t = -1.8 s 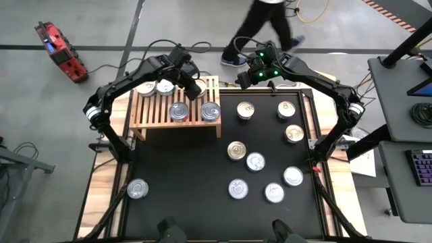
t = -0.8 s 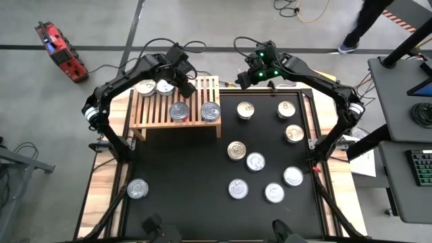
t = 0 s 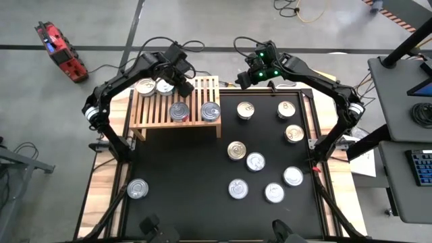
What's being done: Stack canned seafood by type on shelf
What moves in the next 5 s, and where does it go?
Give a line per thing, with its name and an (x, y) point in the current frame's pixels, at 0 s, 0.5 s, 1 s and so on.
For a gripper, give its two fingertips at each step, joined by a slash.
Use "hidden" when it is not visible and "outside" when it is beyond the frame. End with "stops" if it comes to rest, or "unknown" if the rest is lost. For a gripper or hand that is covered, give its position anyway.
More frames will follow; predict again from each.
left gripper: (180, 91)/(190, 78) (182, 88)/(192, 76) (189, 91)/(195, 82) (197, 94)/(198, 88) (202, 97)/(200, 94) (198, 101)/(197, 99) (200, 108)/(199, 106) (205, 120)/(204, 117) (214, 137)/(214, 133) (223, 154)/(223, 149) (232, 165)/(230, 157)
right gripper: (235, 83)/(238, 79) (235, 83)/(238, 79) (240, 94)/(241, 88) (245, 104)/(244, 98) (252, 116)/(249, 107) (266, 132)/(259, 118) (271, 140)/(263, 121) (275, 145)/(266, 123) stops

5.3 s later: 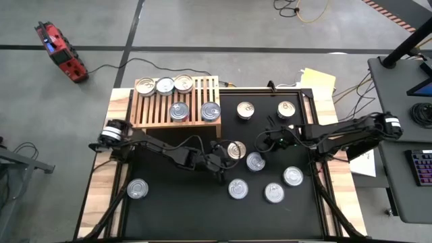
left gripper: (236, 166)/(232, 154) (238, 163)/(231, 144) (237, 162)/(230, 142) (236, 161)/(230, 141) (236, 160)/(229, 140) (236, 161)/(229, 142) (236, 163)/(228, 143) stops
right gripper: (273, 142)/(269, 117) (269, 140)/(267, 117) (264, 138)/(265, 115) (259, 137)/(263, 112) (254, 135)/(262, 109) (254, 136)/(262, 109) (253, 136)/(261, 109) (251, 142)/(257, 114) (245, 149)/(247, 125) (244, 153)/(243, 130) (244, 154)/(241, 133)

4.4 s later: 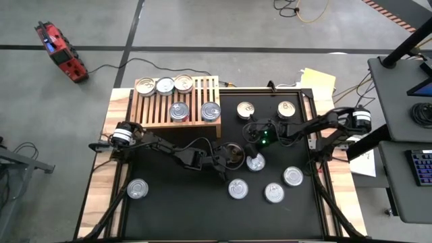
gold-lidded can: (234, 153) (233, 153) (233, 153) (240, 151) (237, 134) (221, 117) (205, 104) (202, 95) (211, 99) (217, 102) (218, 103)
left gripper: (236, 164)/(227, 145) (236, 164)/(227, 145) (236, 164)/(227, 145) (232, 167)/(226, 148) (222, 158)/(219, 142) (210, 140)/(206, 129) (198, 121)/(195, 116) (196, 110)/(194, 106) (199, 104)/(199, 97) (204, 101)/(206, 90) (210, 103)/(213, 92)
right gripper: (244, 153)/(243, 129) (244, 154)/(241, 132) (243, 155)/(239, 136) (250, 155)/(246, 143) (245, 139)/(242, 134) (228, 121)/(225, 118) (212, 107)/(209, 104) (208, 98)/(206, 95) (218, 104)/(217, 95) (225, 109)/(224, 97) (225, 110)/(225, 98)

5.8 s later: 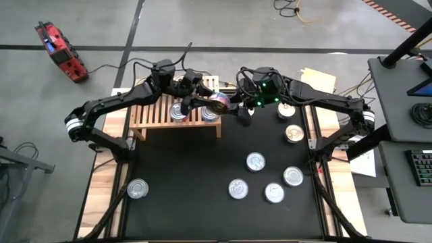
gold-lidded can: (219, 103) (219, 103) (217, 96) (203, 79) (184, 71) (182, 76) stops
left gripper: (214, 104)/(216, 95) (216, 101)/(217, 95) (214, 92)/(215, 88) (200, 74)/(200, 71) (181, 68)/(180, 64) (179, 71)/(178, 68) (179, 74)/(178, 70) (179, 73)/(178, 70) (179, 72)/(178, 69) stops
right gripper: (225, 110)/(225, 98) (223, 111)/(226, 96) (223, 104)/(227, 92) (226, 99)/(232, 89) stops

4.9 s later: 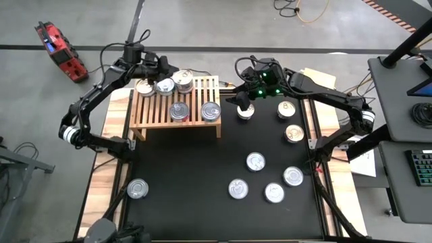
silver-lidded can: (255, 162) (255, 162) (255, 162) (255, 162) (255, 162) (255, 162) (255, 162) (255, 162) (253, 162) (250, 161) (244, 155)
left gripper: (179, 70)/(178, 68) (169, 70)/(168, 67) (165, 94)/(164, 91) (163, 116)/(162, 113) (157, 125)/(158, 121) (164, 128)/(165, 123) (183, 144)/(182, 139) (204, 159)/(204, 155) (204, 154)/(204, 149) (201, 148)/(201, 144) (191, 144)/(191, 142)
right gripper: (225, 101)/(232, 90) (225, 101)/(232, 90) (227, 102)/(233, 92) (229, 103)/(235, 95) (242, 114)/(246, 103) (255, 136)/(251, 119) (259, 148)/(255, 126) (257, 157)/(254, 132) (256, 162)/(252, 135) (255, 164)/(249, 137) (252, 159)/(248, 131)

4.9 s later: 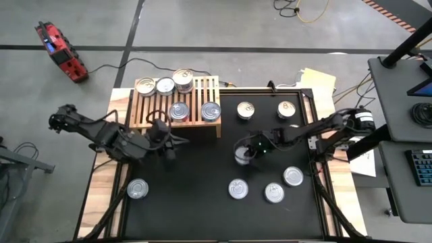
silver-lidded can: (244, 155) (243, 154) (243, 154) (236, 157) (226, 162) stops
left gripper: (189, 142)/(189, 140) (197, 152)/(197, 150) (206, 163)/(206, 160) (209, 168)/(209, 165) (209, 170)/(209, 168) (214, 172)/(214, 169) (221, 171)/(221, 167) (221, 169)/(220, 166) stops
right gripper: (252, 159)/(247, 132) (252, 157)/(250, 128) (252, 154)/(254, 123) (247, 156)/(250, 122) (239, 158)/(243, 122) (238, 156)/(243, 122) (238, 156)/(243, 122) (238, 156)/(243, 122) (237, 158)/(242, 122) (233, 160)/(239, 124) (229, 162)/(238, 127)

